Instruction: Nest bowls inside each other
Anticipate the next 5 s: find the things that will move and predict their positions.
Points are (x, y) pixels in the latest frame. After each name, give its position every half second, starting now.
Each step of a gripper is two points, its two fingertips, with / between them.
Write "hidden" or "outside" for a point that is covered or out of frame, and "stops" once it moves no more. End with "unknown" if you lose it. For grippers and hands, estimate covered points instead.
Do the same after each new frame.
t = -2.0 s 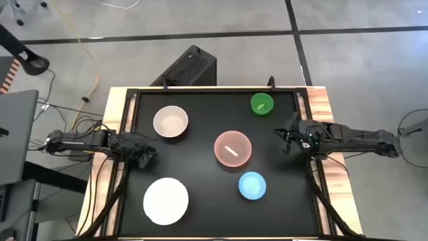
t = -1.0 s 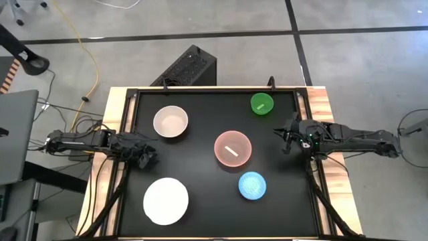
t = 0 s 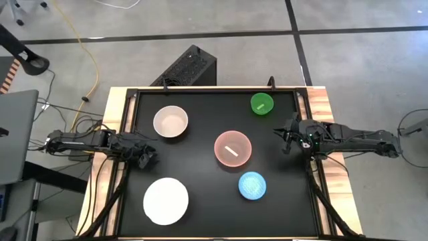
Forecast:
translucent pink bowl: (233, 149) (233, 149) (233, 149) (233, 149) (233, 149) (233, 149) (233, 149) (233, 149) (232, 149) (197, 167) (163, 194)
right gripper: (274, 132)/(274, 129) (274, 132)/(274, 129) (274, 131)/(274, 129) (272, 130)/(272, 127) (258, 133)/(262, 130) (245, 136)/(252, 132) (237, 139)/(249, 137) (239, 143)/(251, 140) (242, 143)/(245, 141) (210, 162)/(213, 161) (177, 188)/(181, 187)

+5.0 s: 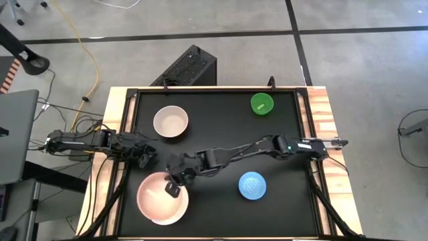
translucent pink bowl: (160, 196) (166, 204) stops
right gripper: (175, 190)/(179, 189) (179, 195)/(182, 193) (180, 194)/(183, 192) (180, 191)/(185, 189) (173, 188)/(186, 186) (174, 180)/(185, 179) (174, 172)/(184, 173) (158, 205)/(168, 208) (153, 218)/(161, 217) (157, 220)/(165, 218) (164, 191)/(173, 190)

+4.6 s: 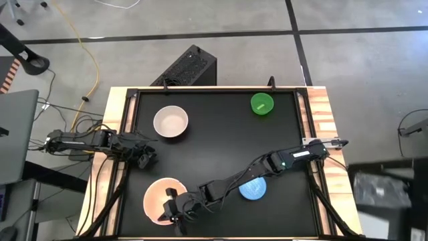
beige bowl: (171, 121) (171, 121) (171, 121) (171, 121) (171, 121) (172, 123) (175, 126) (174, 138) (167, 167) (160, 195) (161, 201)
right gripper: (157, 220)/(165, 218) (165, 187)/(174, 185) (172, 153)/(182, 153) (179, 119)/(191, 120) (181, 123)/(188, 124) (183, 124)/(187, 124) (186, 123)/(189, 123) (187, 136)/(191, 135) (182, 163)/(185, 162) (177, 190)/(180, 189) (177, 197)/(181, 196)

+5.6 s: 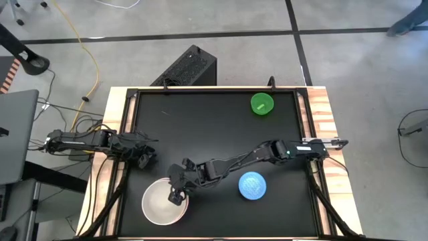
right gripper: (179, 199)/(183, 198) (180, 198)/(184, 197) (179, 195)/(183, 194) (177, 192)/(185, 191) (181, 191)/(193, 191) (193, 188)/(204, 189) (205, 185)/(216, 187) (221, 181)/(233, 184) (245, 177)/(257, 180) (250, 182)/(261, 183) (255, 187)/(260, 188)

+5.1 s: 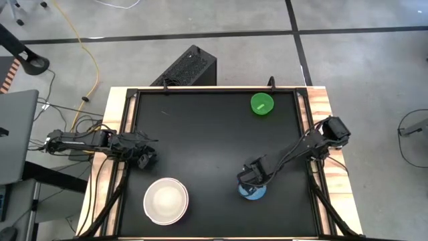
small blue bowl: (252, 185) (227, 184) (197, 185) (170, 198) (166, 199) (164, 200) (166, 199) stops
right gripper: (255, 188)/(259, 189) (234, 187)/(238, 188) (207, 187)/(210, 188) (180, 197)/(184, 198) (176, 199)/(180, 199) (175, 199)/(179, 199) (176, 199)/(180, 199) (177, 199)/(181, 199) (174, 198)/(181, 198) (164, 201)/(172, 205) (154, 209)/(157, 218)

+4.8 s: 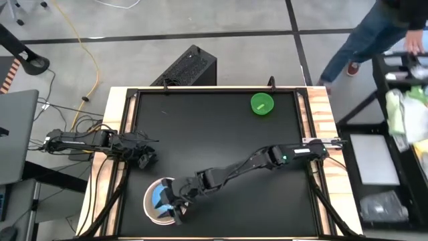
small green bowl: (262, 104) (262, 104) (262, 104) (262, 104) (262, 104) (262, 104) (262, 104) (256, 106) (232, 120) (190, 175) (164, 197)
right gripper: (154, 208)/(157, 218) (154, 209)/(157, 219) (153, 211)/(156, 221) (179, 192)/(186, 198) (212, 123)/(224, 131) (252, 102)/(265, 105) (264, 105)/(274, 103) (262, 106)/(265, 105) (240, 121)/(244, 121) (200, 178)/(203, 178) (175, 199)/(178, 200)

